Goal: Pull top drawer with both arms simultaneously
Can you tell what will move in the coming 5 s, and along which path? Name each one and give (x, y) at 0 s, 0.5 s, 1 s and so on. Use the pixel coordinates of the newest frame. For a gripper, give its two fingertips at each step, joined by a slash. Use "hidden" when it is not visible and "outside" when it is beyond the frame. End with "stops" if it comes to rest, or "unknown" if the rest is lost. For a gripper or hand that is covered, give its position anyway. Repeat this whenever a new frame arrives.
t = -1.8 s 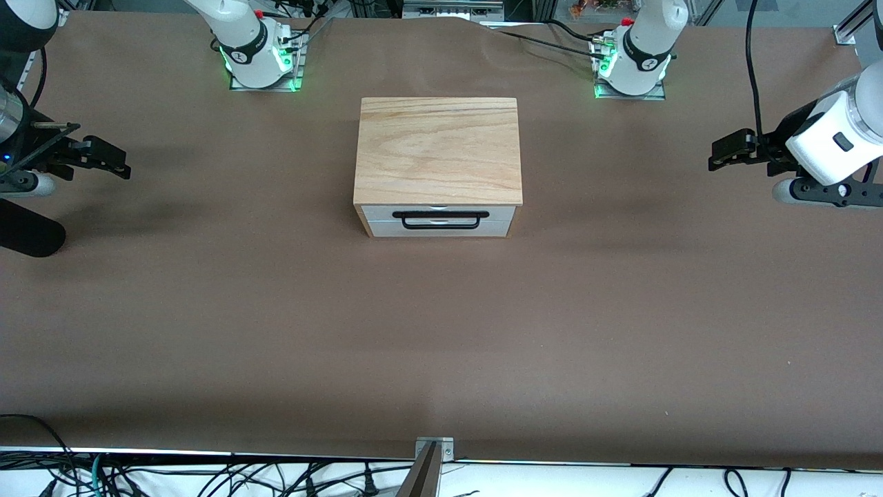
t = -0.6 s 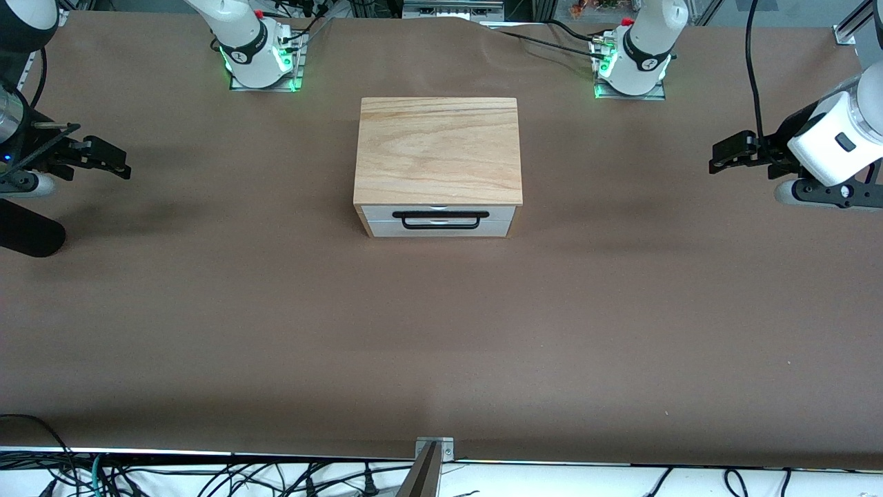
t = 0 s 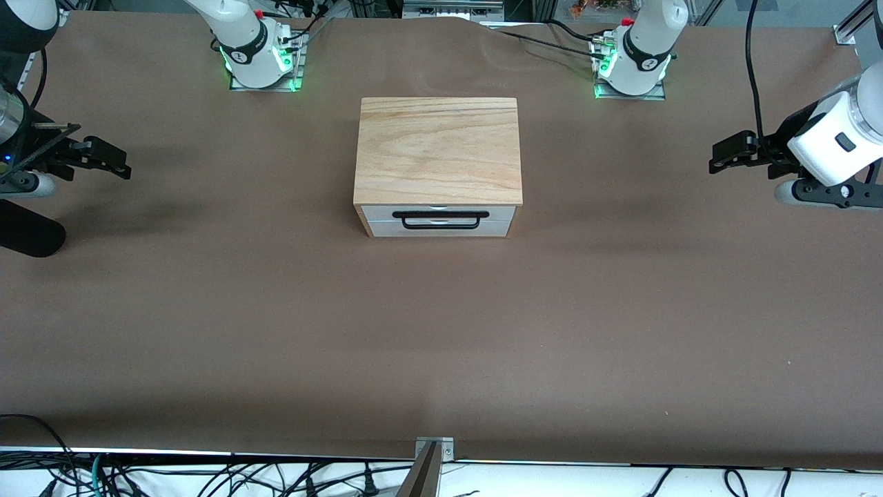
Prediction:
robot's left gripper: (712, 167)/(766, 172) (712, 167)/(766, 172) (698, 175)/(749, 182) (612, 205)/(650, 215) (539, 235)/(563, 246) (497, 251)/(511, 265) (482, 229)/(491, 246) (473, 218)/(479, 235) (468, 216)/(471, 227) stops
robot's right gripper: (74, 175)/(125, 174) (74, 175)/(126, 174) (75, 176)/(127, 175) (95, 179)/(143, 177) (165, 193)/(199, 181) (270, 220)/(286, 210) (343, 222)/(350, 215) (399, 231)/(403, 221) (411, 233)/(413, 219) (415, 228)/(416, 219) (415, 226)/(415, 222)

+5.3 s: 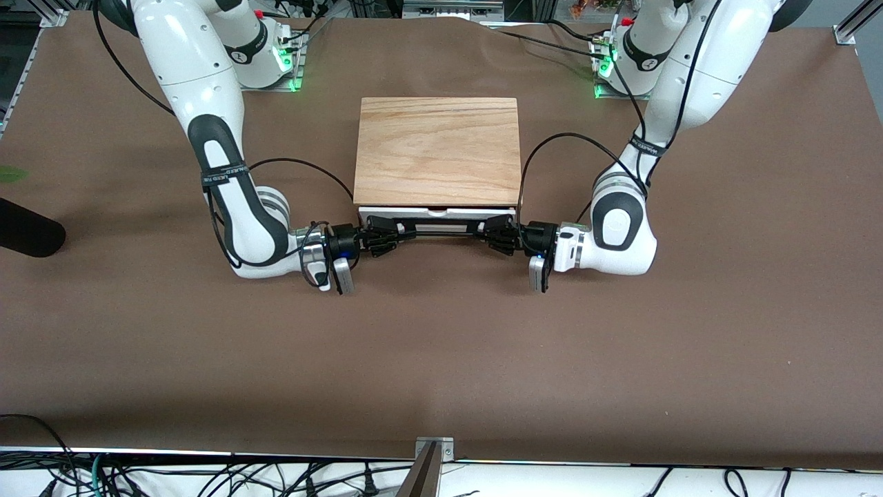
white-fronted wooden drawer with black handle: (437, 177) (437, 200) (436, 223) (435, 238) stops
robot's left gripper: (467, 228)/(468, 232) (466, 253)/(467, 257) (466, 279)/(467, 282) (465, 295)/(466, 298) (467, 299)/(468, 303) (485, 313)/(492, 327) (489, 313)/(500, 327) (536, 301)/(564, 320) (617, 286)/(656, 308) (708, 277)/(761, 298) (758, 223)/(815, 232)
robot's right gripper: (414, 232)/(414, 228) (412, 256)/(412, 252) (411, 281)/(411, 277) (410, 296)/(410, 293) (409, 298)/(410, 295) (405, 300)/(405, 285) (378, 303)/(384, 284) (326, 307)/(340, 286) (229, 278)/(263, 251) (132, 235)/(177, 208) (86, 201)/(136, 185)

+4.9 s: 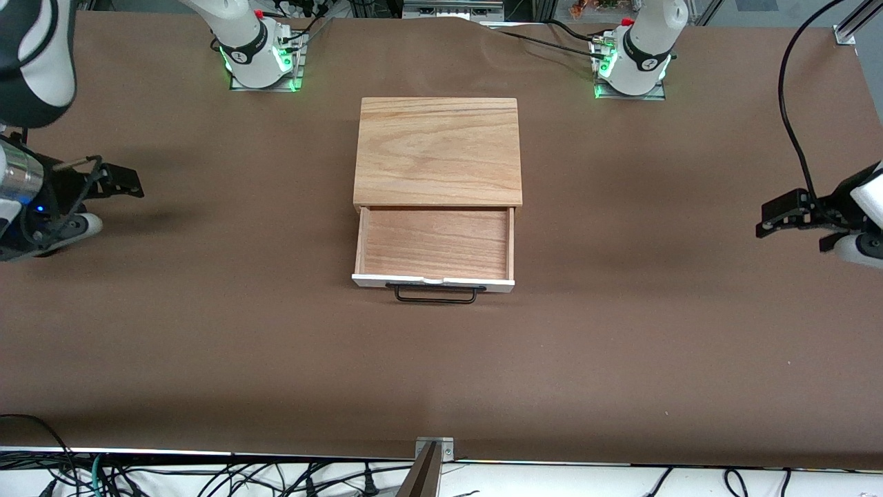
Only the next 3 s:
robot's left gripper: (759, 231)/(817, 244) (738, 197)/(793, 201) stops
robot's right gripper: (87, 208)/(137, 191) (95, 191)/(142, 178) (83, 172)/(134, 166) (63, 160)/(115, 156) (68, 166)/(119, 162) stops

